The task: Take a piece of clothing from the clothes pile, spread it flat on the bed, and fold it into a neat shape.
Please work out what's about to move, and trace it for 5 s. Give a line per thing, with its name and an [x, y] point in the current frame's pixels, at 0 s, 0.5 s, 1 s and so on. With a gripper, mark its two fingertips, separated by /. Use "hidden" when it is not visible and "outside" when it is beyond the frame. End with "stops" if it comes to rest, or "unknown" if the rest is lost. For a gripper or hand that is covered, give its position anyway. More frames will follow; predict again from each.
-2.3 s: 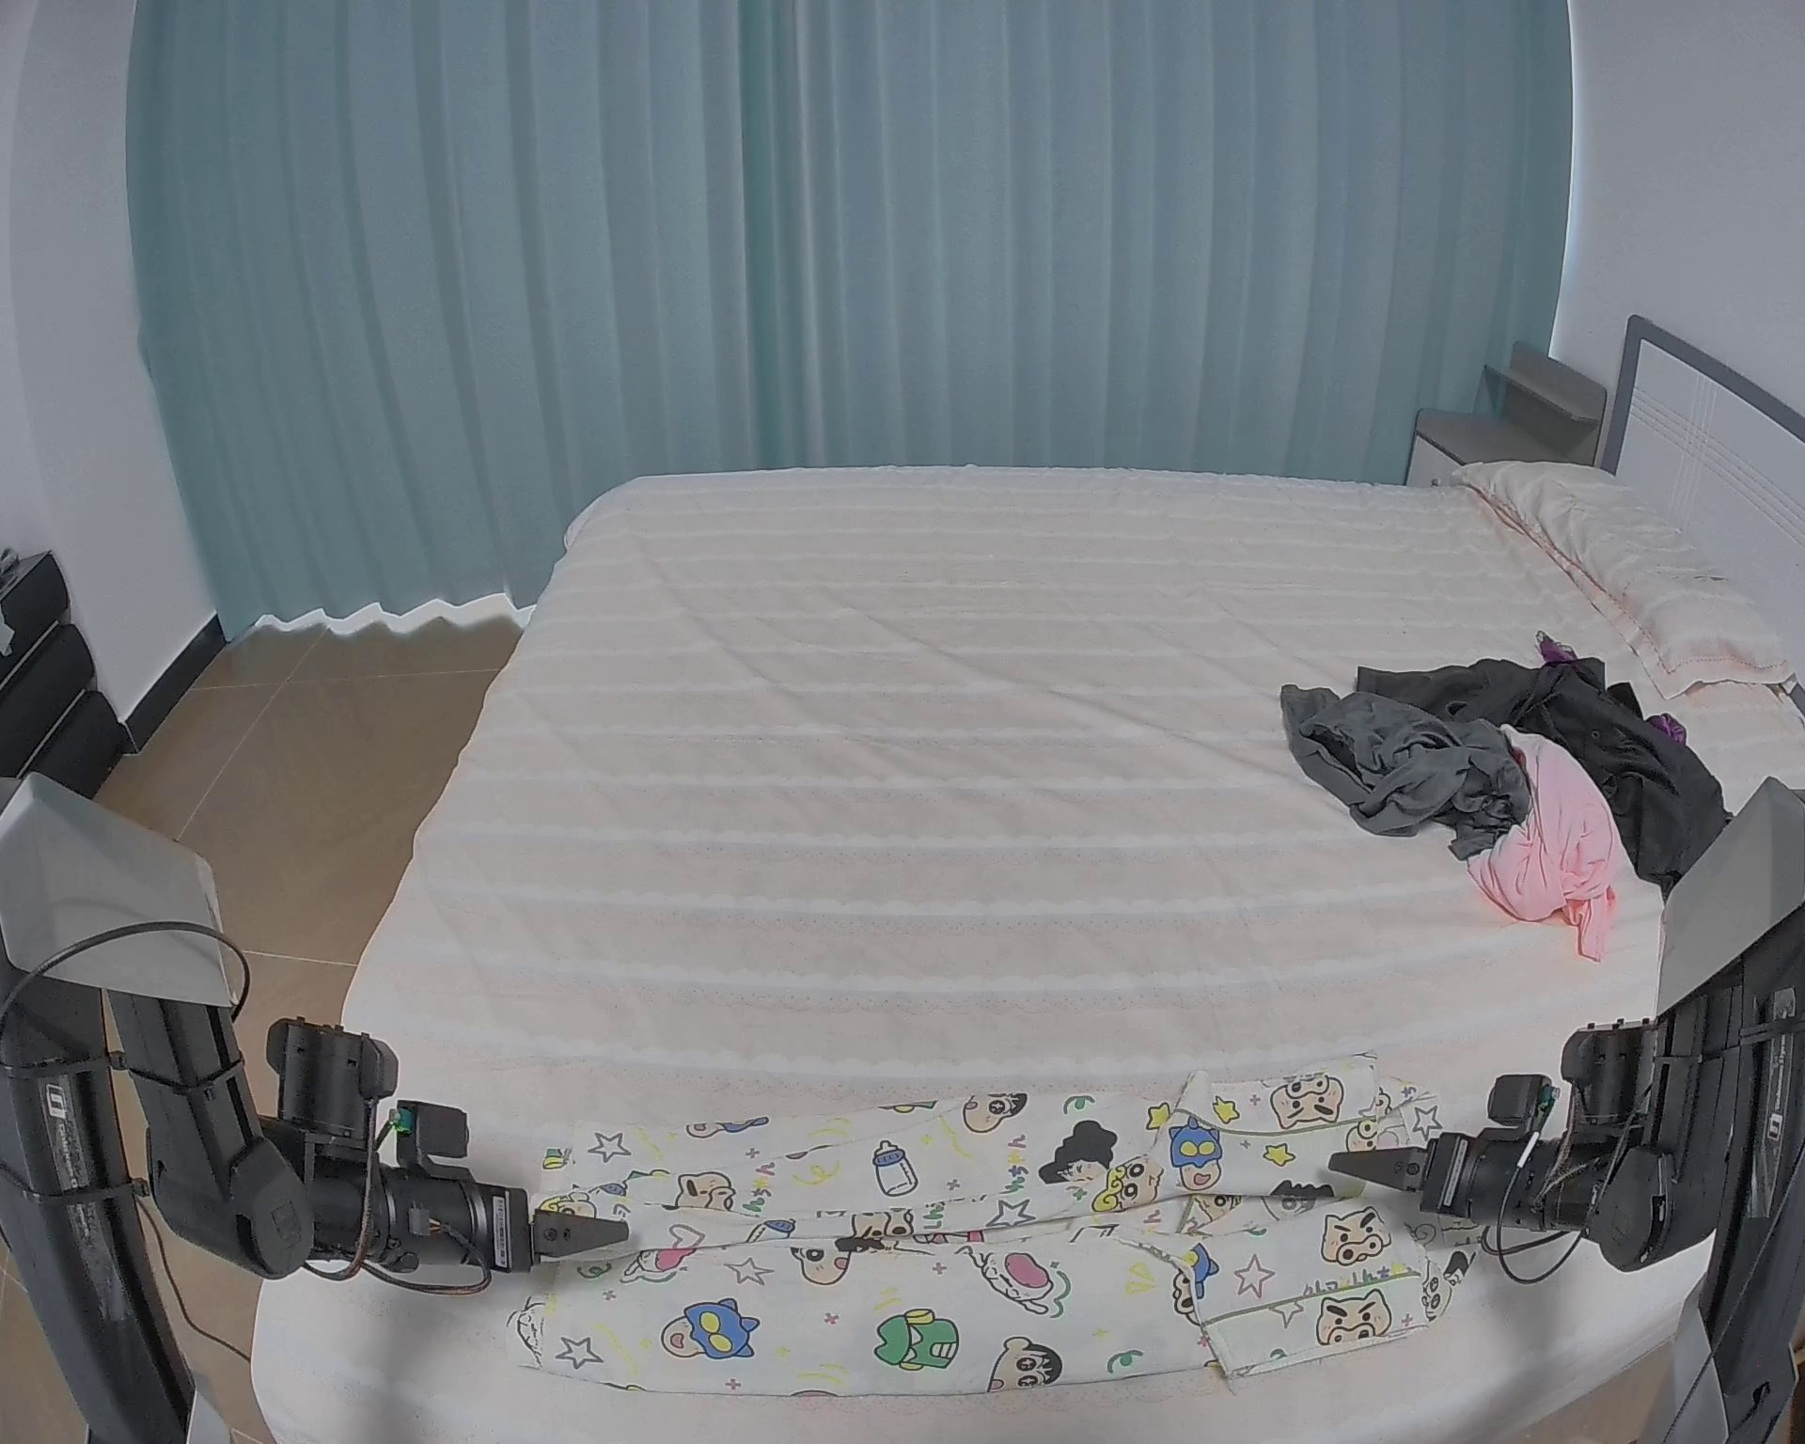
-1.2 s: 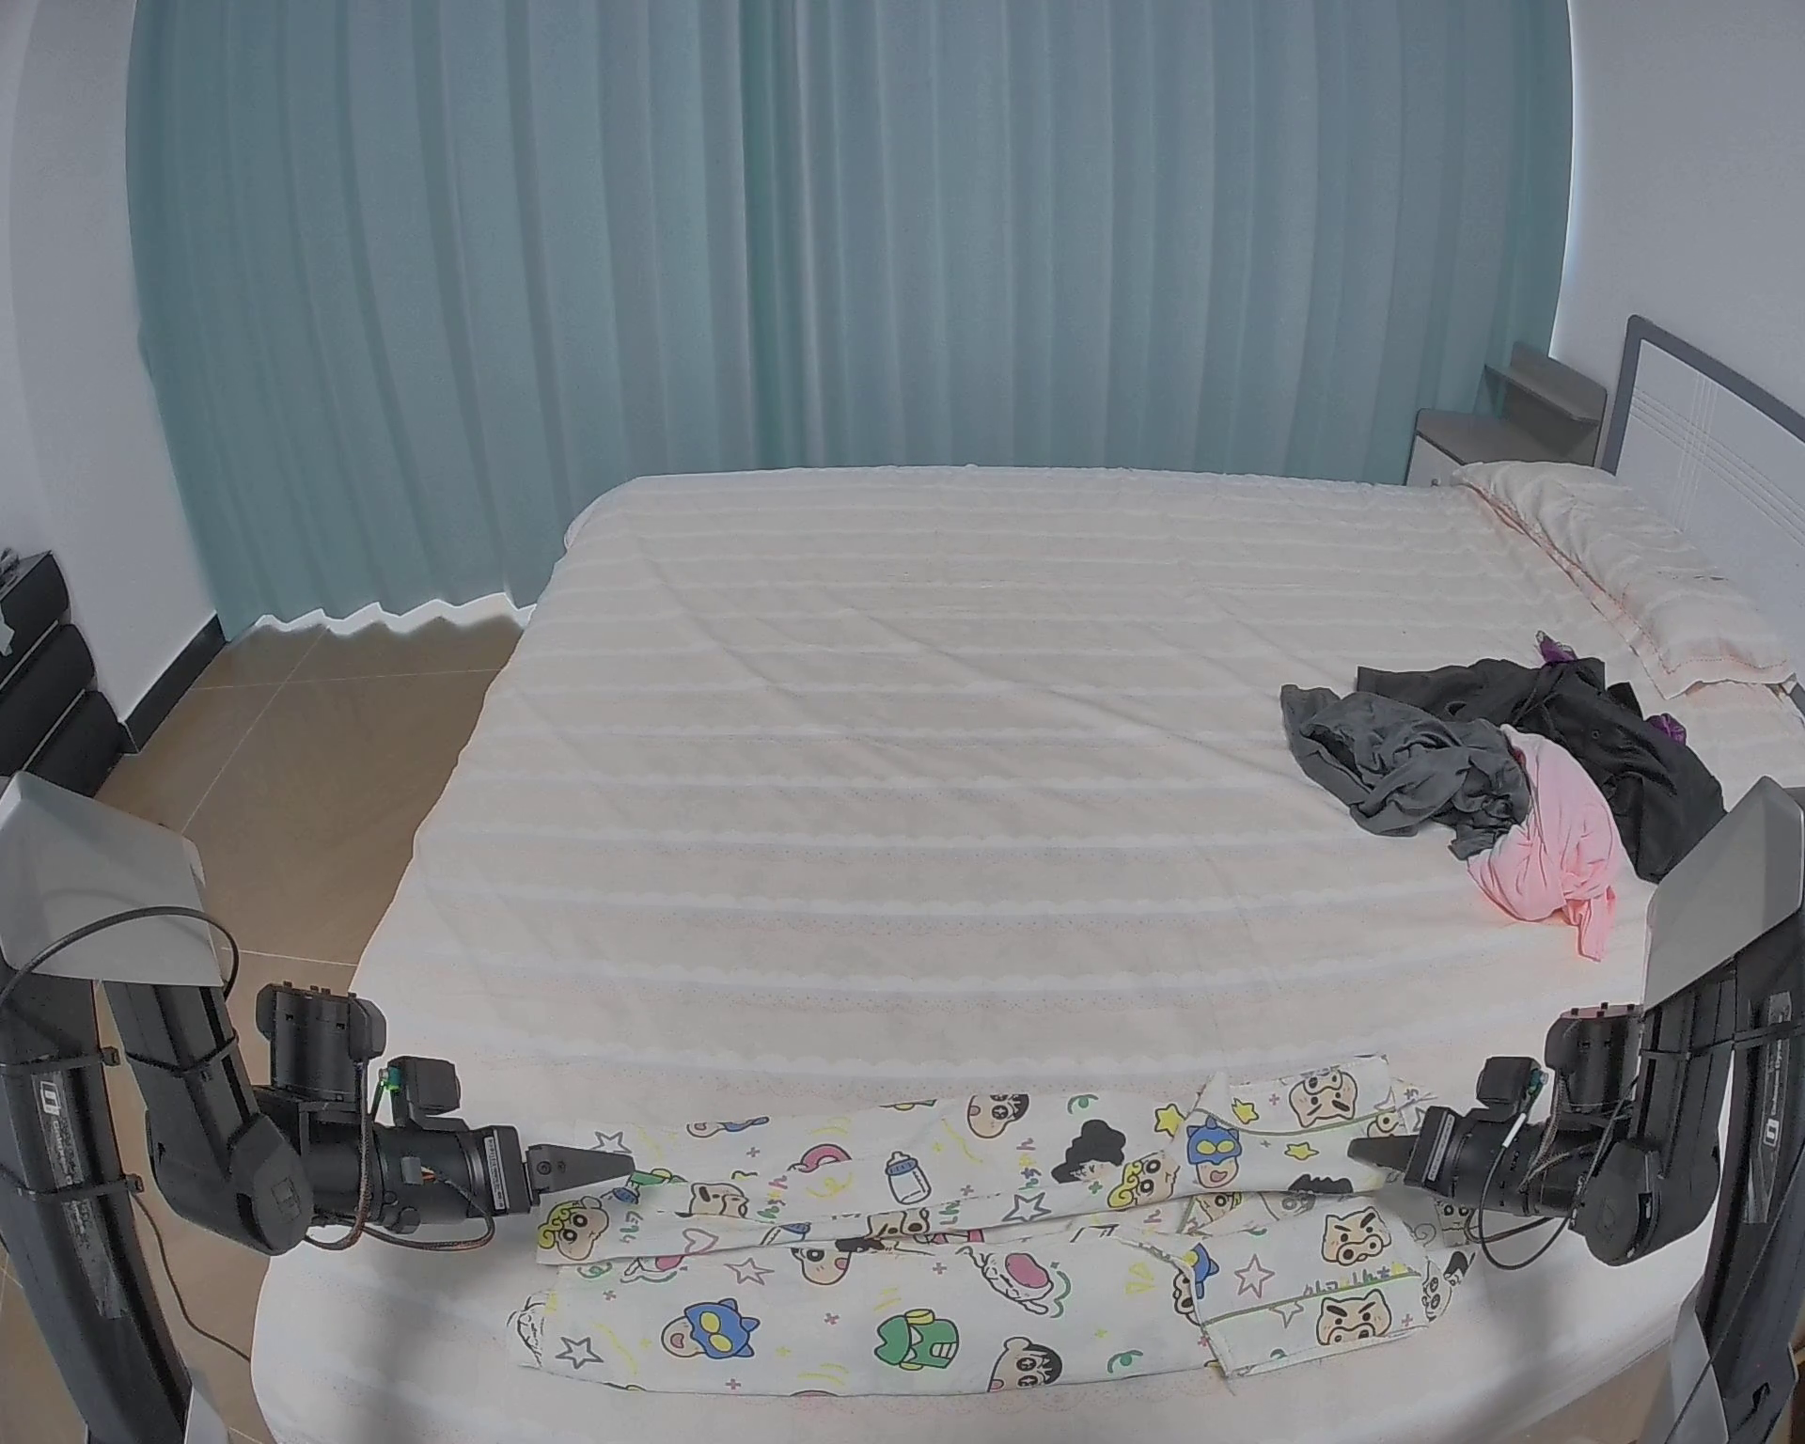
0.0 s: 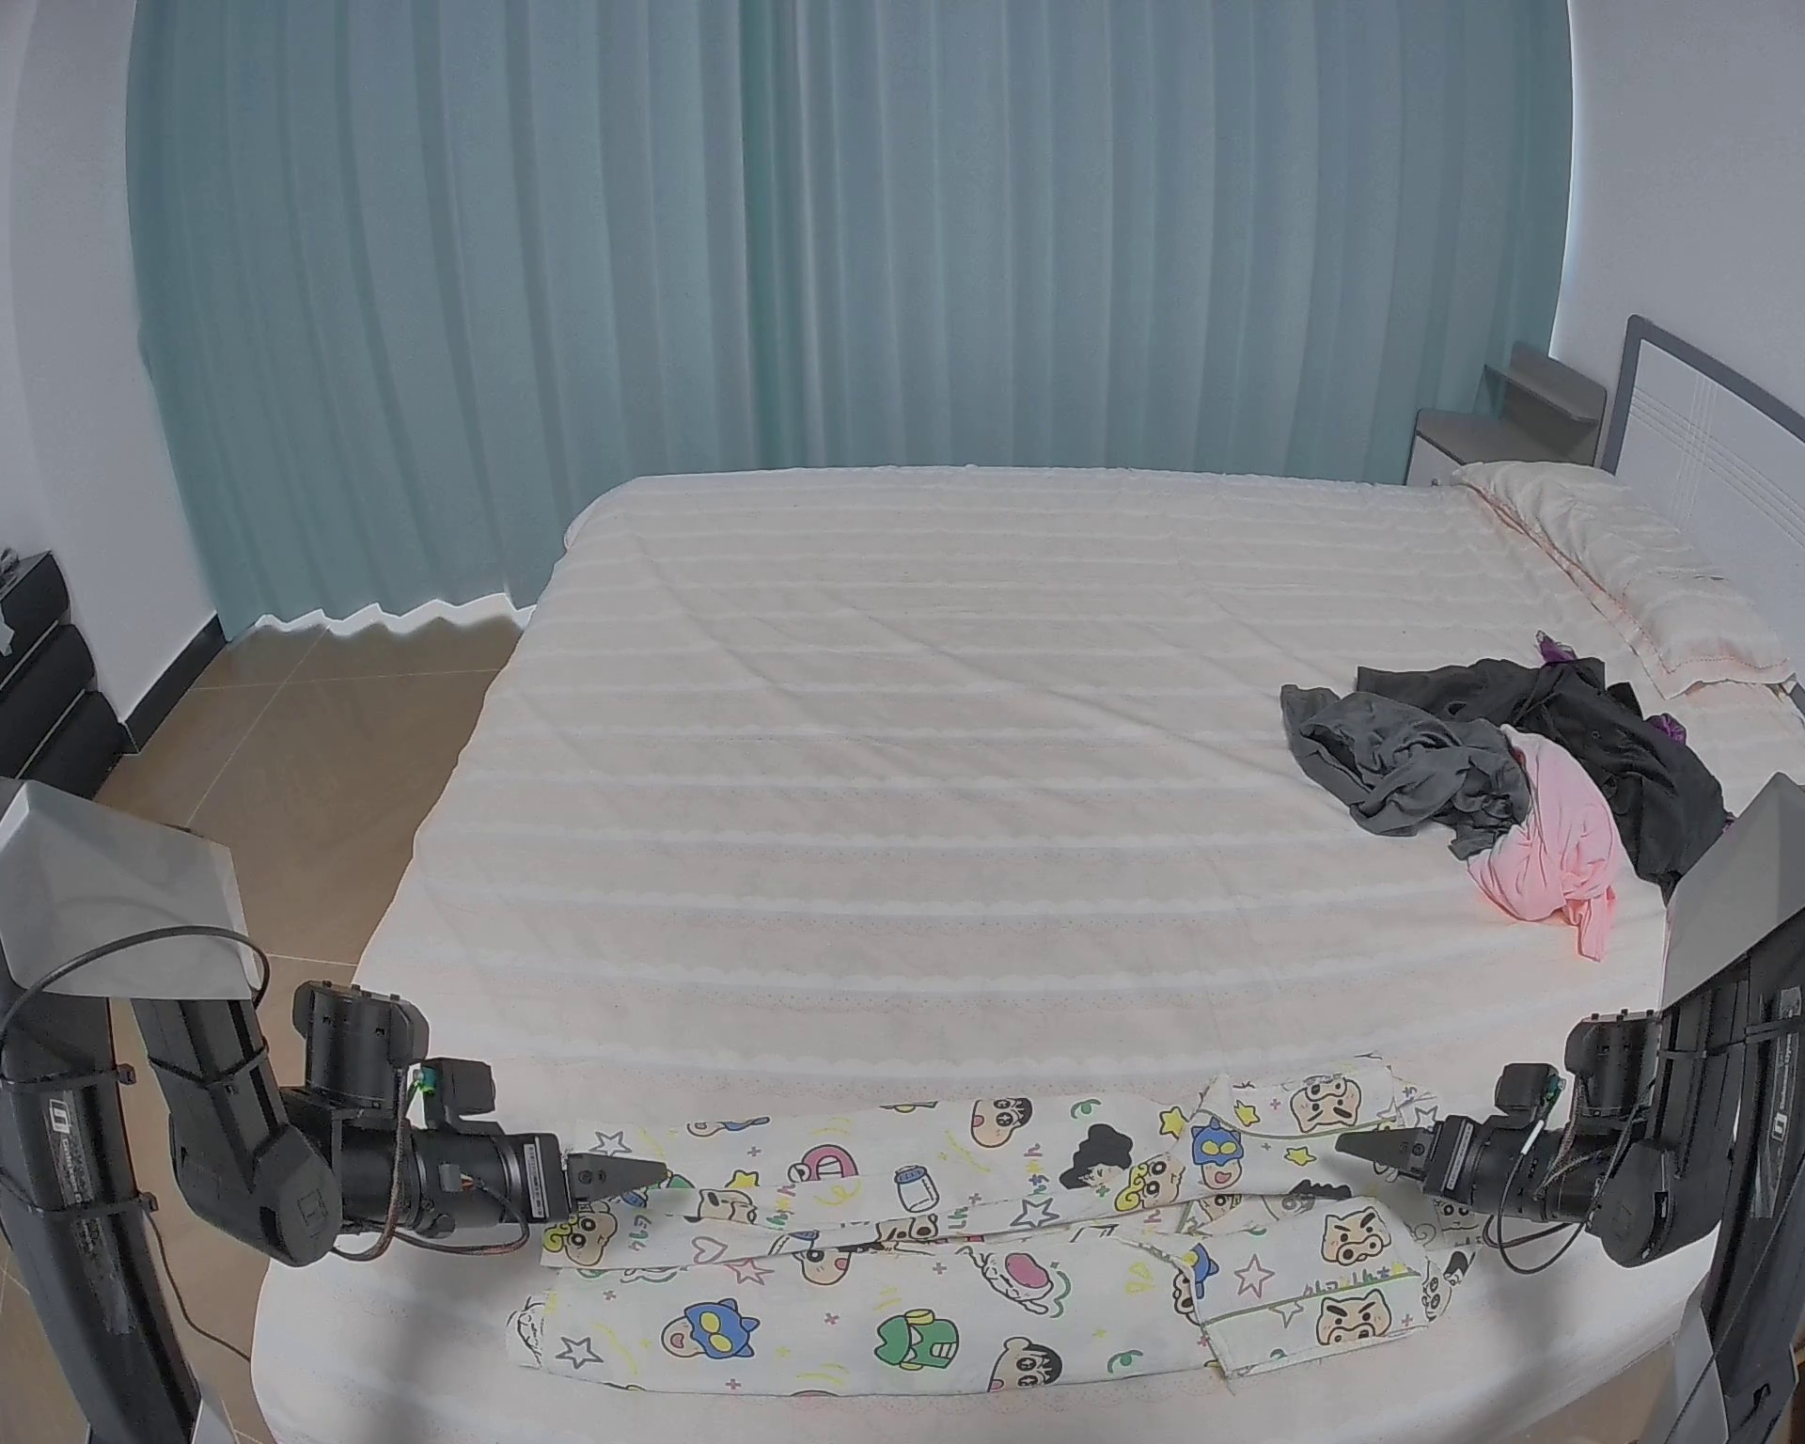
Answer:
robot's left gripper: [569, 1187]/[663, 1185] [551, 1230]/[644, 1276] [521, 1199]/[613, 1243] [558, 1181]/[649, 1204] [590, 1206]/[624, 1215] [580, 1231]/[585, 1233] [555, 1274]/[589, 1294] [510, 1211]/[600, 1225] [545, 1163]/[638, 1115] [554, 1145]/[663, 1119] [558, 1169]/[664, 1156]

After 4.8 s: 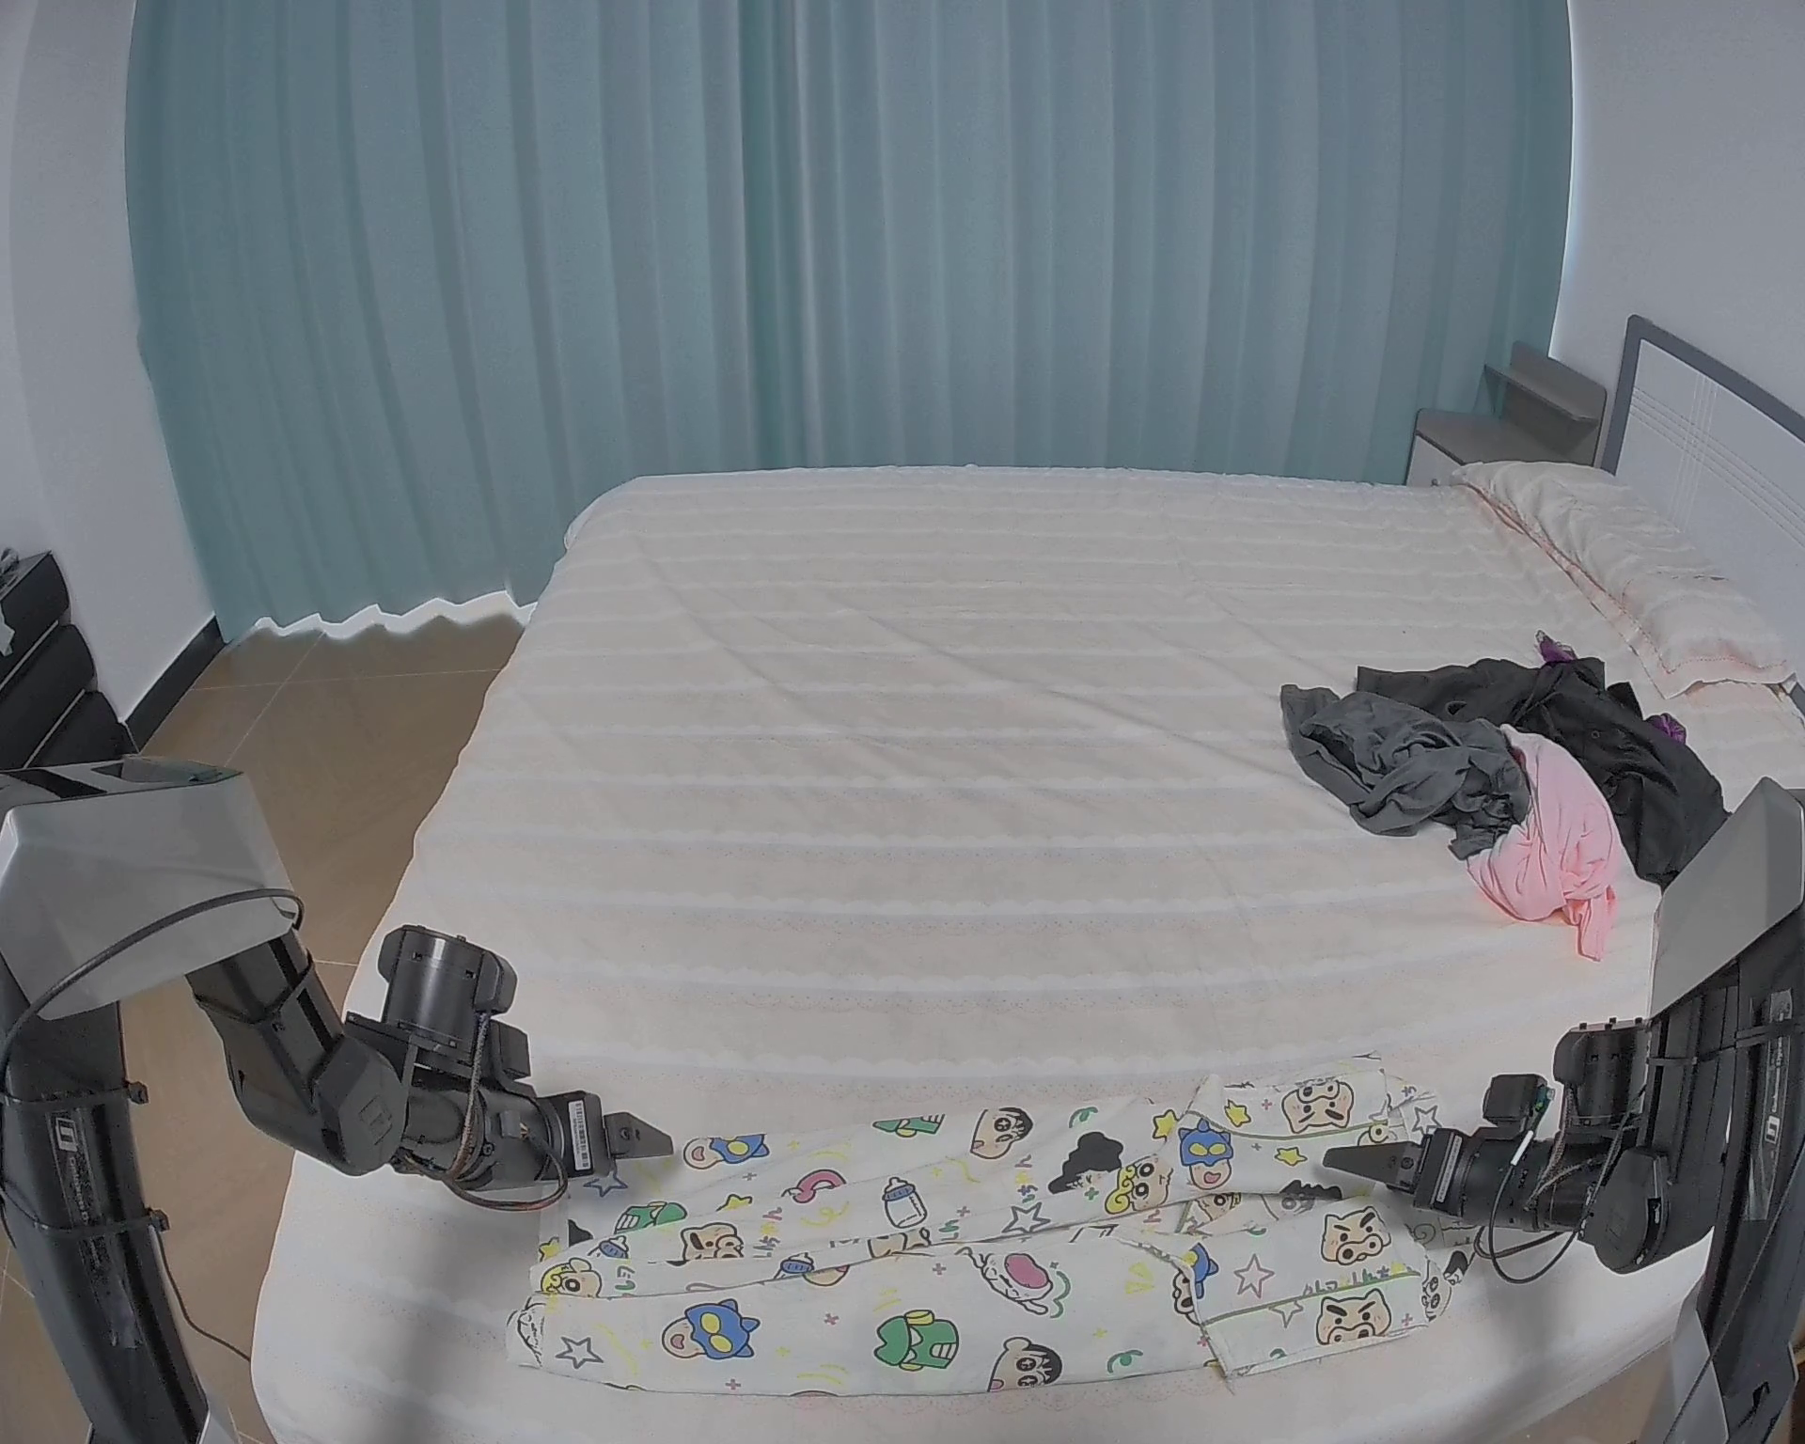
robot's left gripper: [553, 1169]/[666, 1153] [605, 1164]/[614, 1163] [602, 1115]/[607, 1114] [593, 1073]/[597, 1072] [540, 1099]/[637, 1064] [554, 1137]/[654, 1108] [603, 1135]/[613, 1133] [594, 1103]/[598, 1102] [594, 1055]/[598, 1052] [577, 1093]/[610, 1080] [527, 1113]/[621, 1067]

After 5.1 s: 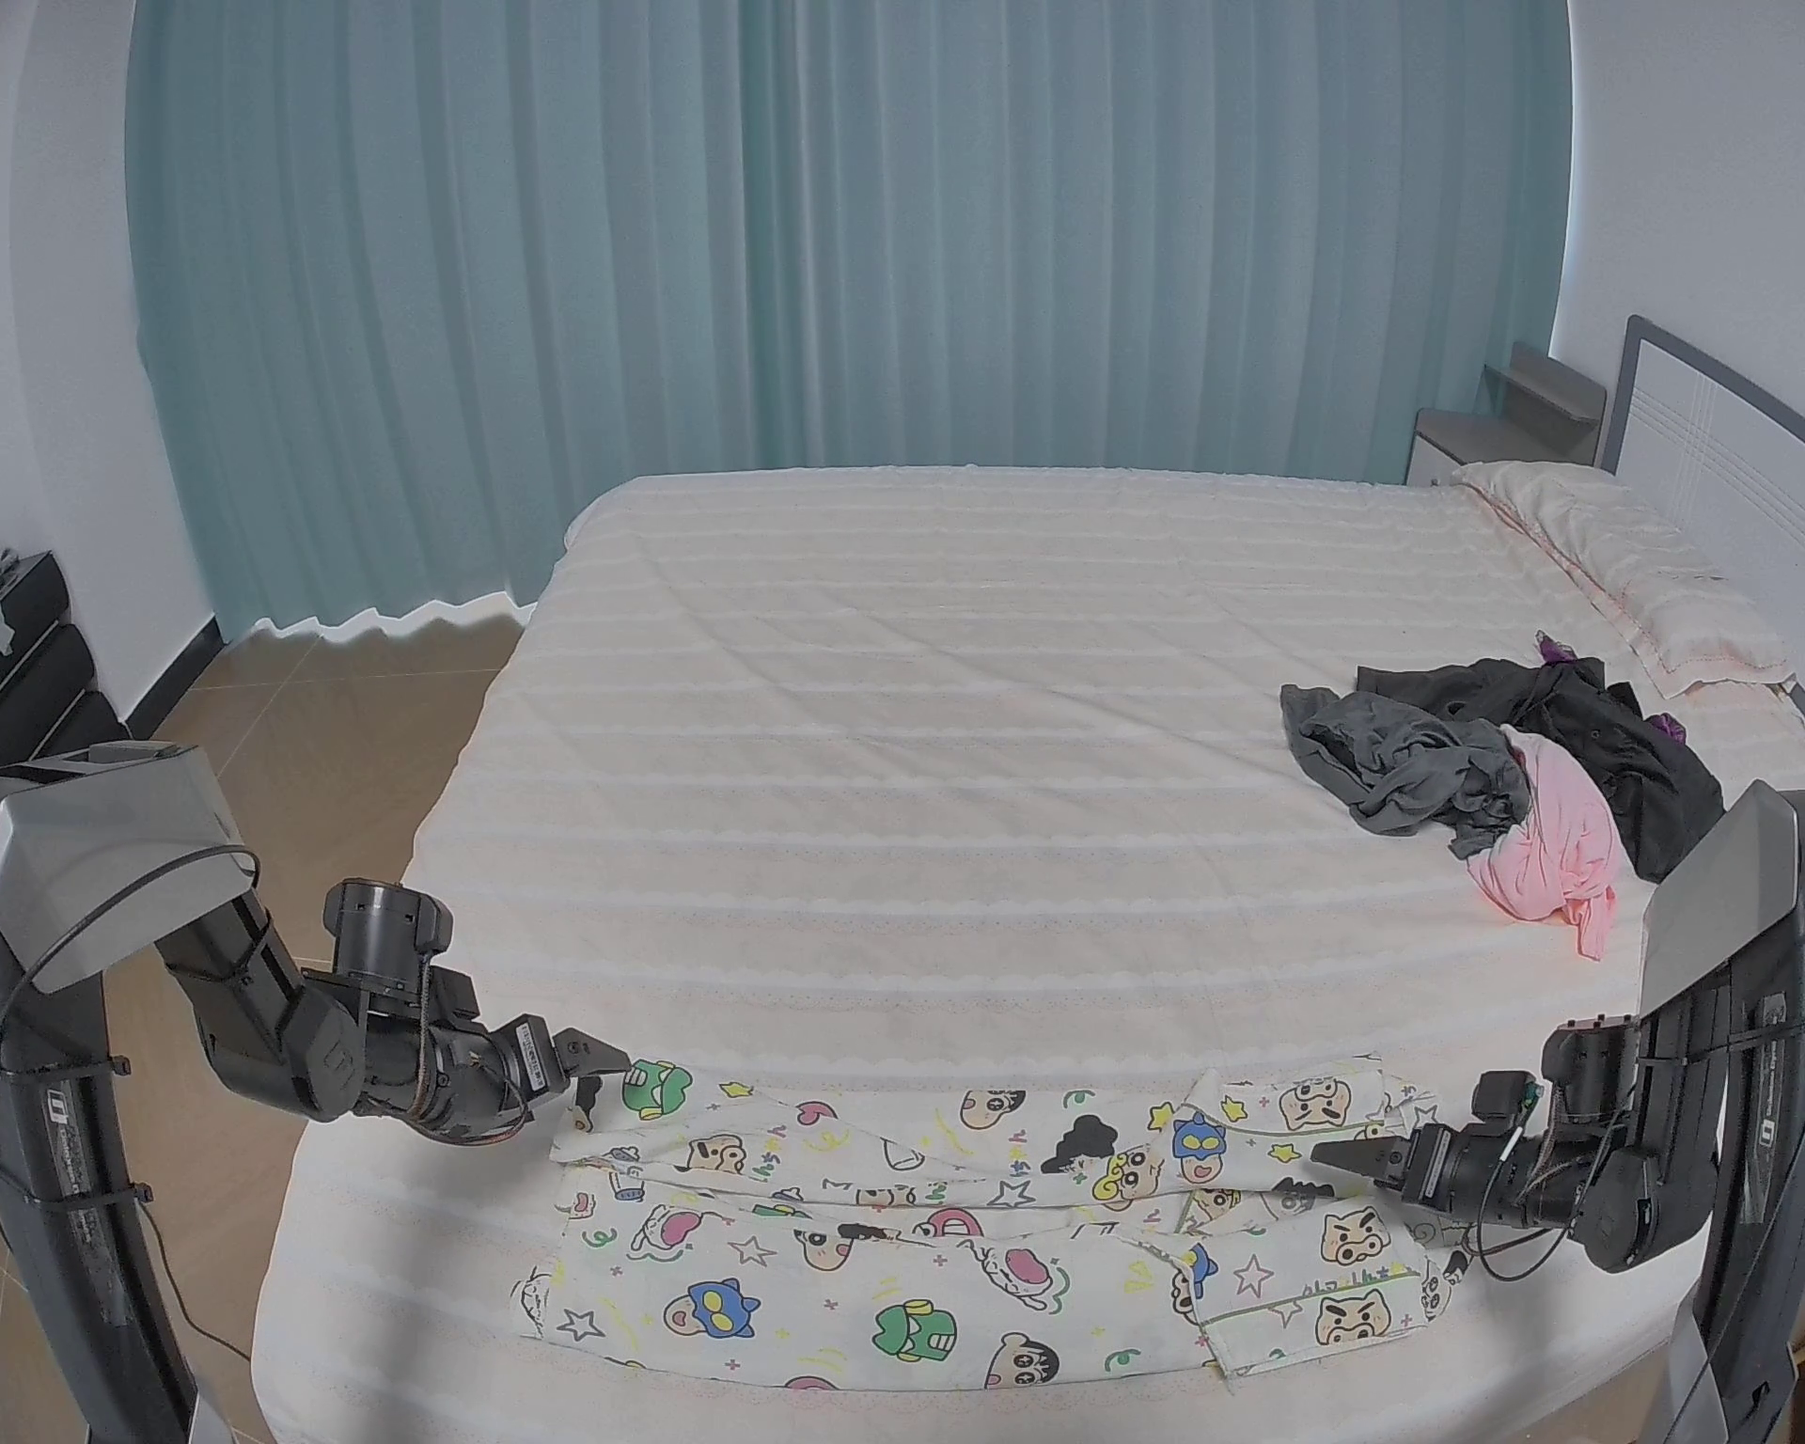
robot's left gripper: [531, 1116]/[623, 1069] [529, 1115]/[620, 1068] [527, 1122]/[620, 1079] [531, 1132]/[628, 1097] [570, 1101]/[660, 1037] [676, 1066]/[775, 998] [665, 1145]/[779, 1100] [617, 1183]/[738, 1150] [555, 1141]/[670, 1097] [543, 1127]/[654, 1079] [548, 1134]/[647, 1085]
robot's right gripper: [1311, 1149]/[1373, 1174] [1314, 1136]/[1326, 1142] [1355, 1136]/[1358, 1137] [1351, 1144]/[1381, 1157] [1330, 1143]/[1394, 1169] [1329, 1143]/[1393, 1170] [1328, 1146]/[1392, 1173] [1329, 1149]/[1394, 1176] [1340, 1138]/[1373, 1153] [1364, 1132]/[1367, 1133] [1347, 1115]/[1412, 1146]

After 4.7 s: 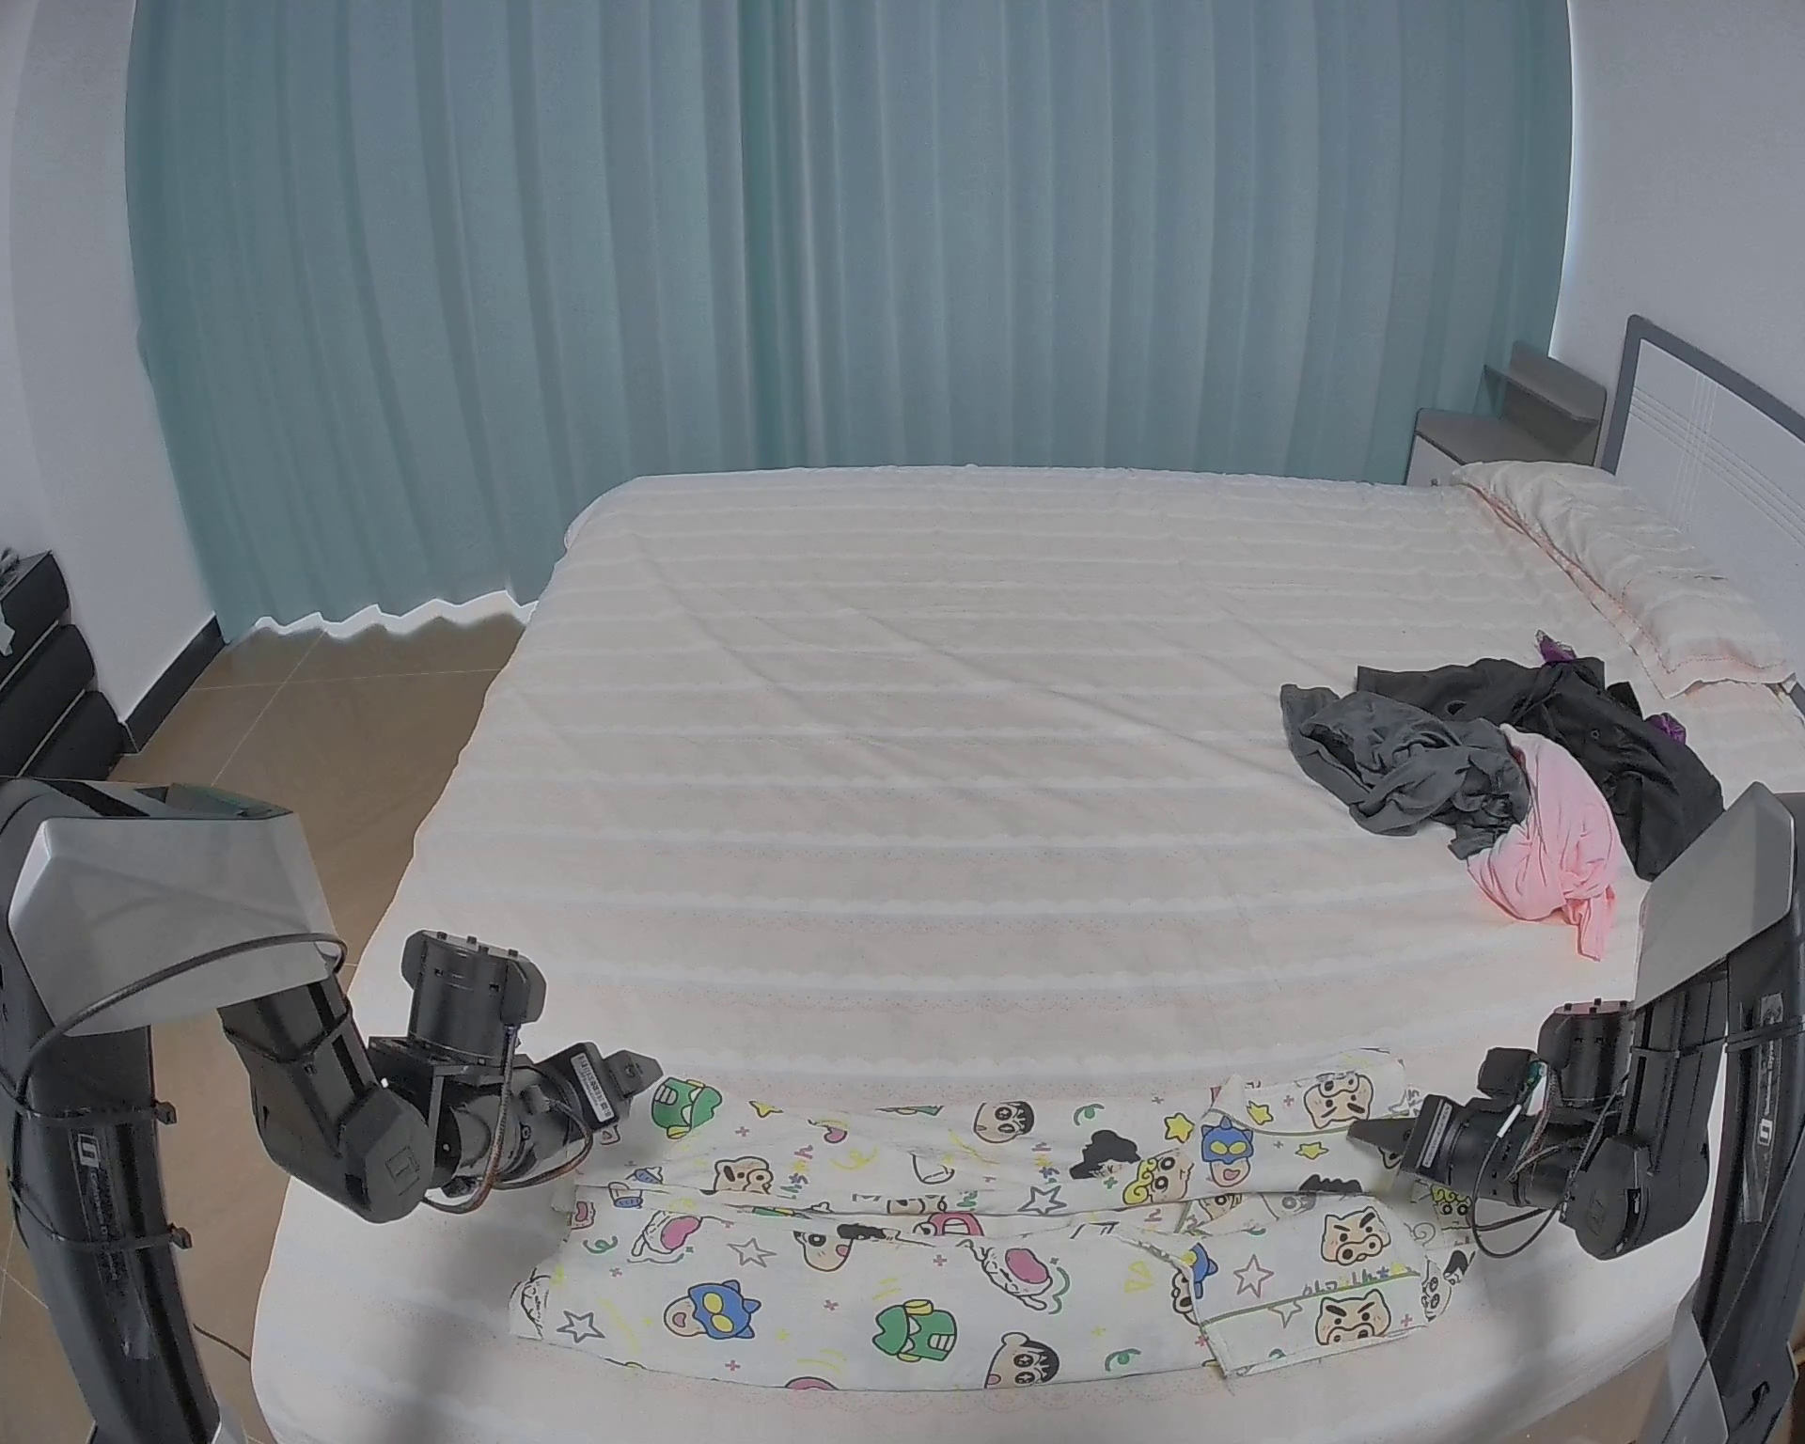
white cartoon-print shirt: [1001, 1230] [1001, 1230] [1001, 1230] [1001, 1232] [989, 1228] [921, 1218] [795, 1201] [749, 1185] [790, 1186] [871, 1202] [915, 1213]
robot's left gripper: [543, 1126]/[648, 1075] [526, 1134]/[629, 1100] [547, 1179]/[669, 1171] [575, 1201]/[676, 1204] [609, 1191]/[617, 1191] [498, 1133]/[505, 1132] [338, 1050]/[344, 1049] [327, 977]/[334, 977] [552, 1008]/[561, 1008] [883, 1070]/[893, 1068] [1004, 1053]/[1014, 1051]
robot's right gripper: [1350, 1124]/[1381, 1138] [1368, 1122]/[1433, 1156] [1424, 1057]/[1478, 1114] [1433, 1047]/[1486, 1105] [1444, 1041]/[1496, 1101] [1448, 1038]/[1499, 1098] [1452, 1035]/[1502, 1096] stops

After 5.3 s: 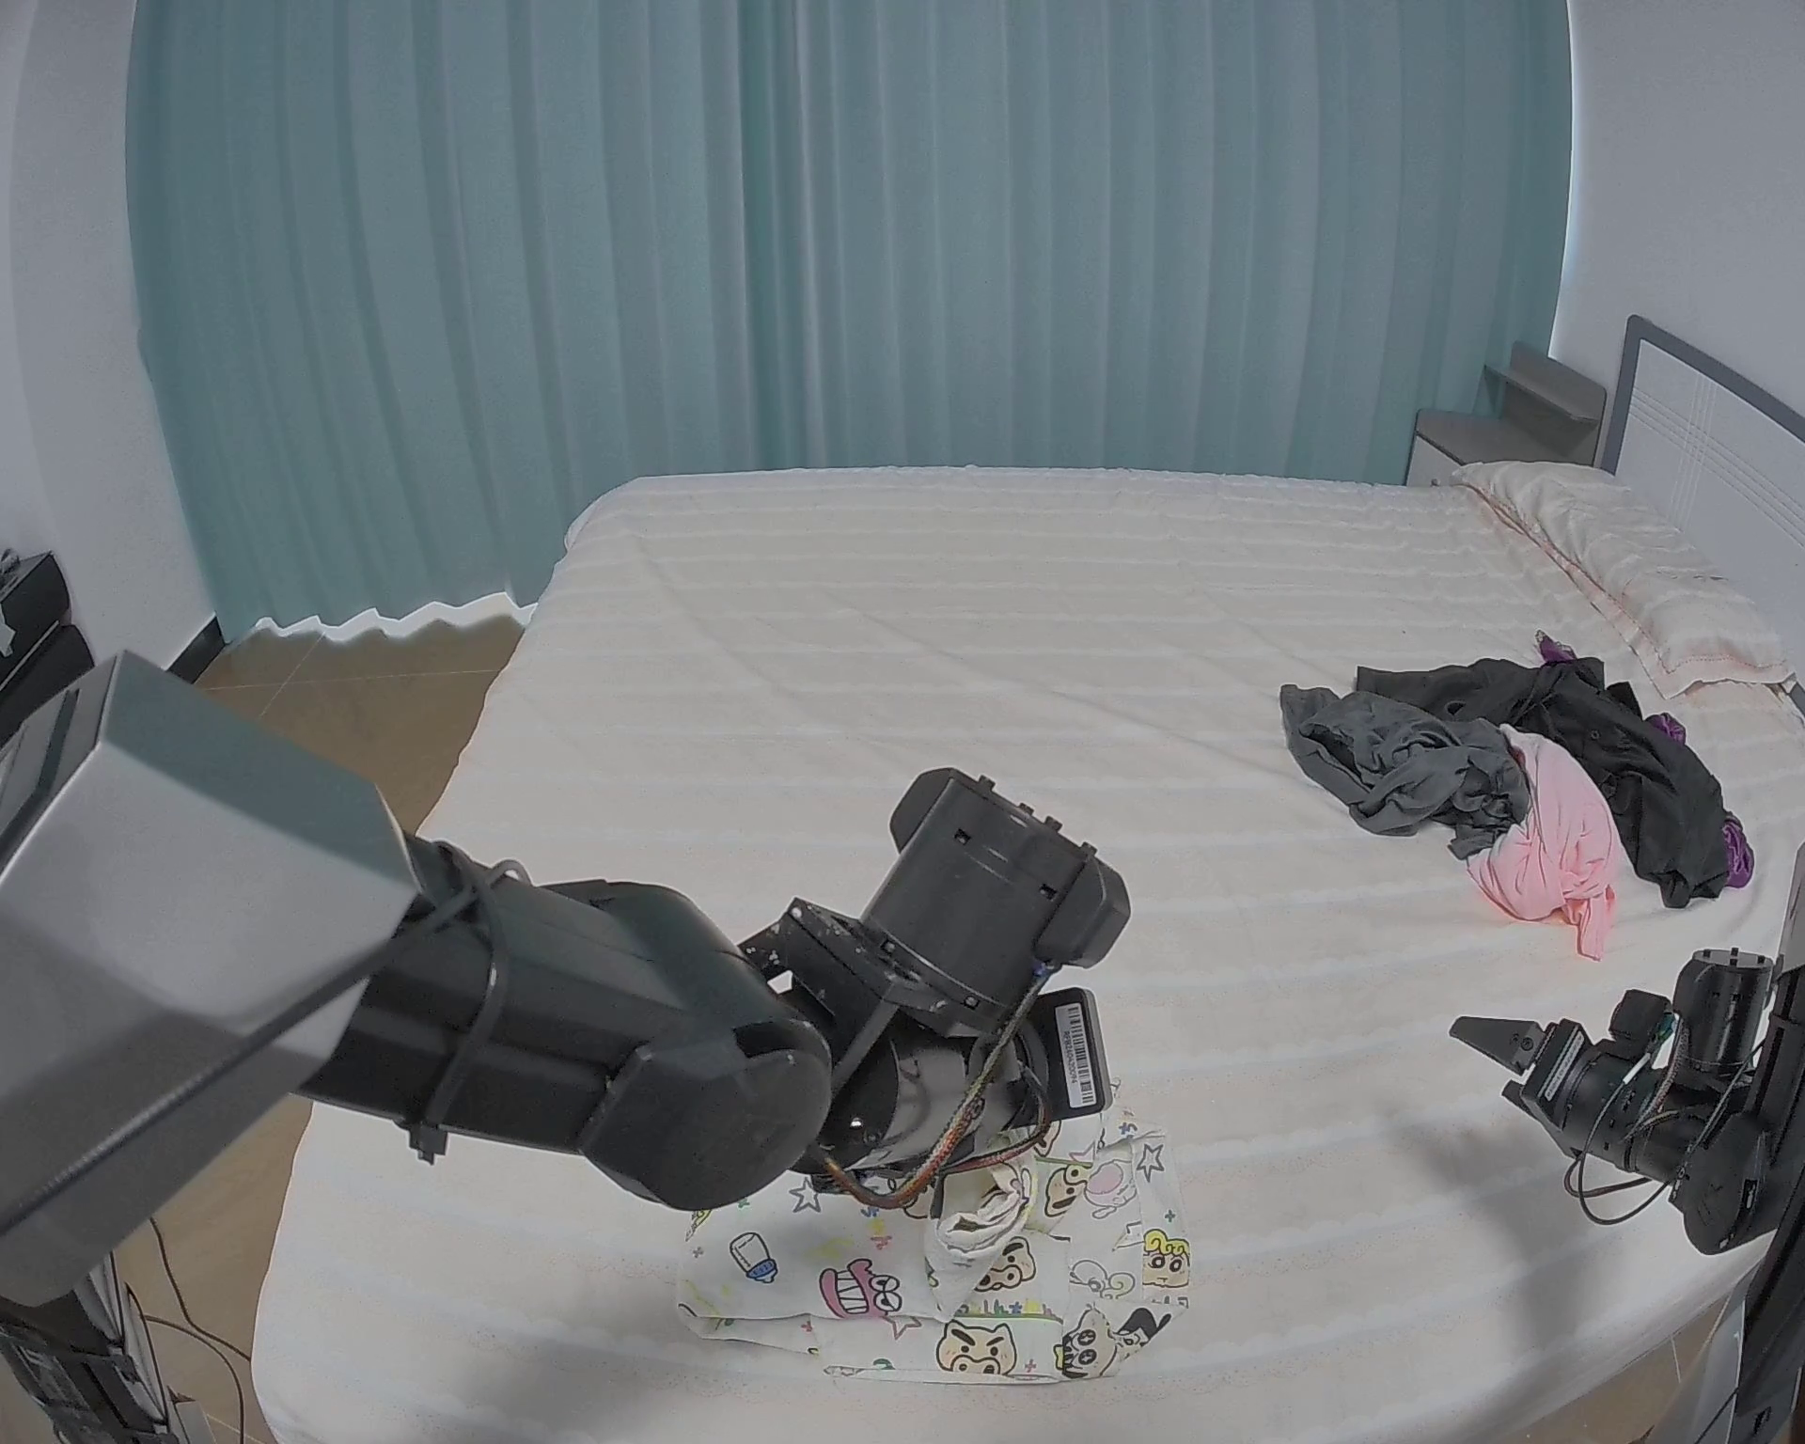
white cartoon-print shirt: [931, 1216] [928, 1223] [928, 1209] [928, 1183] [960, 1173] [1025, 1177] [1057, 1183] stops
robot's left gripper: [1019, 1072]/[1042, 1068] [935, 1091]/[1116, 1045] [777, 1170]/[933, 1097] [735, 1188]/[854, 1103] [689, 1187]/[769, 1097] [684, 1206]/[764, 1125] stops
robot's right gripper: [1459, 1027]/[1509, 1087] [1456, 1032]/[1506, 1093] [1404, 1052]/[1459, 1107] [1182, 1089]/[1257, 1130] [1158, 1173]/[1246, 1209] [1142, 1265]/[1240, 1281] [1158, 1289]/[1246, 1295] [1237, 1293]/[1241, 1293] [1253, 1306]/[1274, 1303] [1252, 1141]/[1352, 1147] [1192, 988]/[1284, 1013]

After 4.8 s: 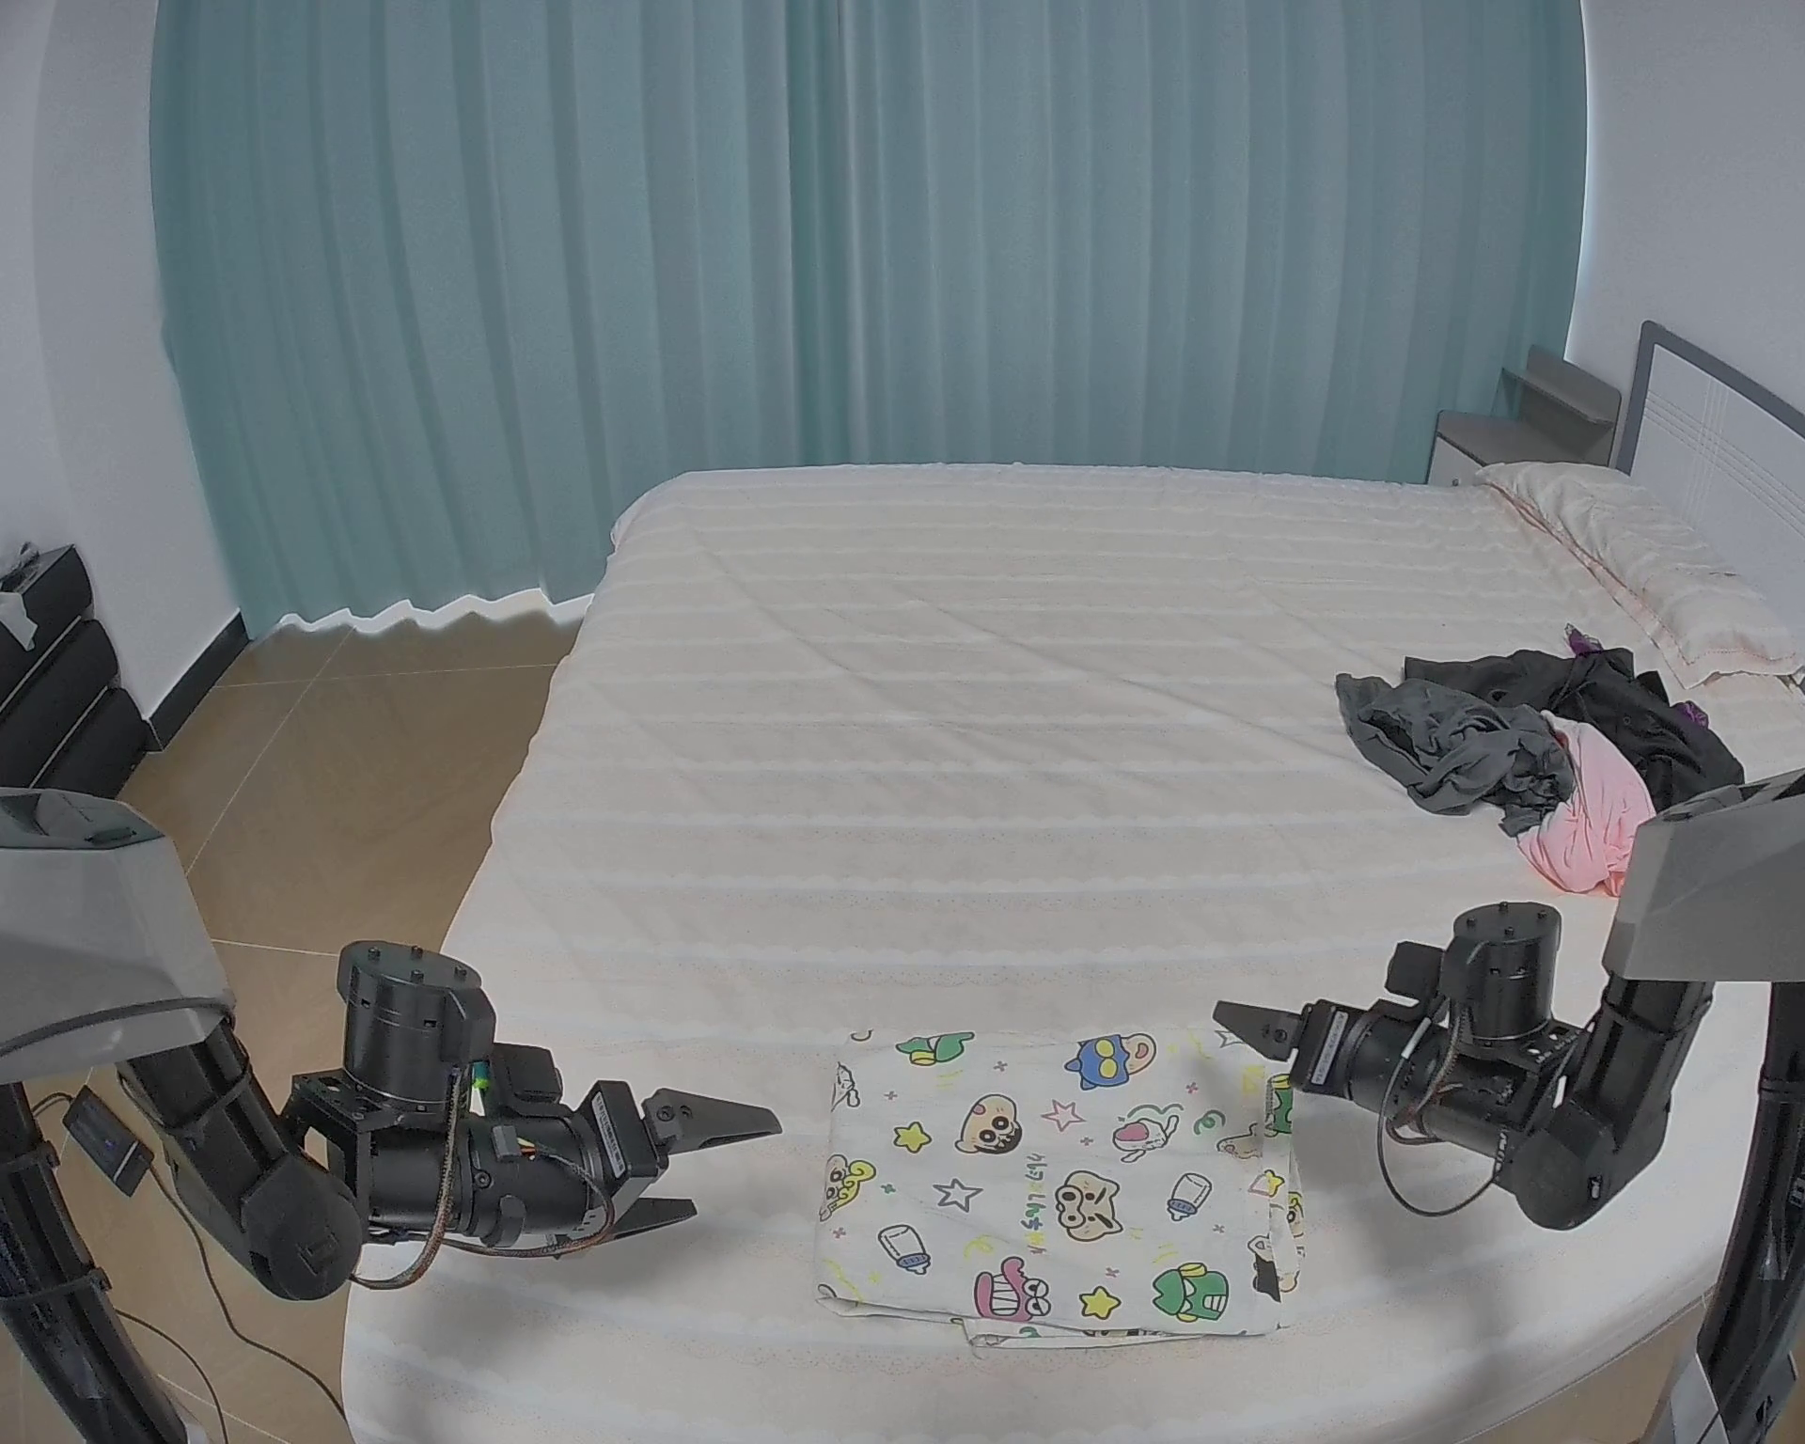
robot's left gripper: [691, 1206]/[772, 1127] [692, 1208]/[773, 1130] [692, 1209]/[773, 1130] [692, 1209]/[773, 1131] [691, 1209]/[772, 1130] [693, 1206]/[773, 1128] [689, 1187]/[772, 1109] [743, 1082]/[846, 1022] [811, 1127]/[935, 1117] [859, 1140]/[960, 1135] [911, 1146]/[919, 1145]
robot's right gripper: [1216, 1001]/[1310, 1023] [1169, 1017]/[1261, 1042] [1182, 1036]/[1272, 1069] [1208, 1020]/[1253, 1039] [1263, 1019]/[1266, 1021] [1275, 1019]/[1278, 1020] [1264, 1006]/[1341, 1053] [1222, 1130]/[1311, 1159] [1193, 1176]/[1285, 1198] [1164, 1173]/[1222, 1185] [1188, 1182]/[1194, 1184]

